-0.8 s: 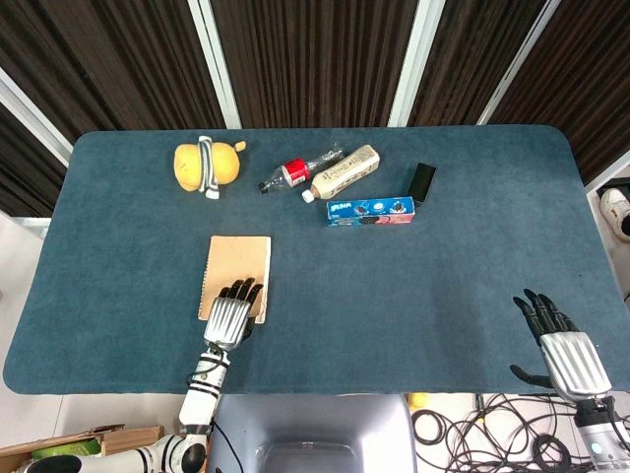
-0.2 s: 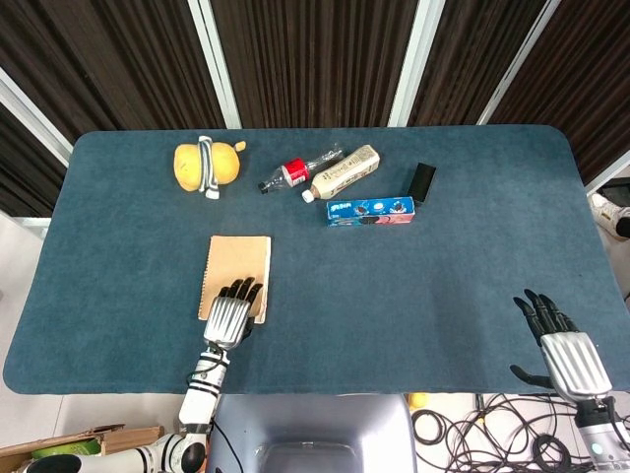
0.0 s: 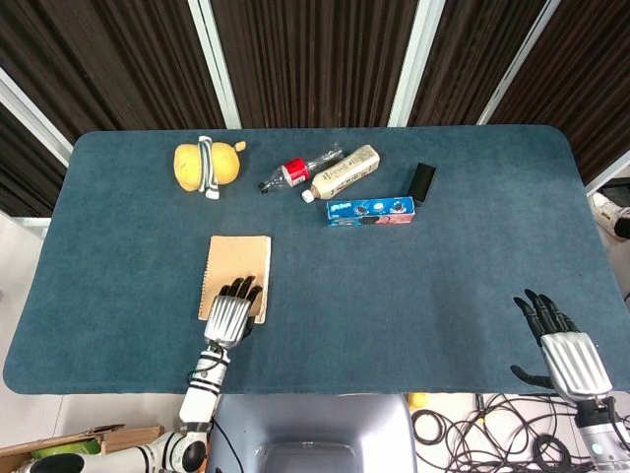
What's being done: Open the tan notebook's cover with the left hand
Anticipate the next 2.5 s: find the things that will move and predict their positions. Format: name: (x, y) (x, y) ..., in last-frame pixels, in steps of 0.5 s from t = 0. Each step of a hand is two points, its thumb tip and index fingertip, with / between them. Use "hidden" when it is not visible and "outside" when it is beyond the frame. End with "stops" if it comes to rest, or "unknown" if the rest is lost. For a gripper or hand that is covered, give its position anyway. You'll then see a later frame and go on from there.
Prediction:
tan spiral notebook: (235, 279) (234, 279) (233, 277) (211, 270) (196, 269) (193, 271)
left robot hand: (253, 315)/(260, 287) (246, 297)/(249, 283) (210, 273)/(211, 264) (154, 264)/(153, 255) (133, 273)/(120, 244) (140, 281)/(124, 234)

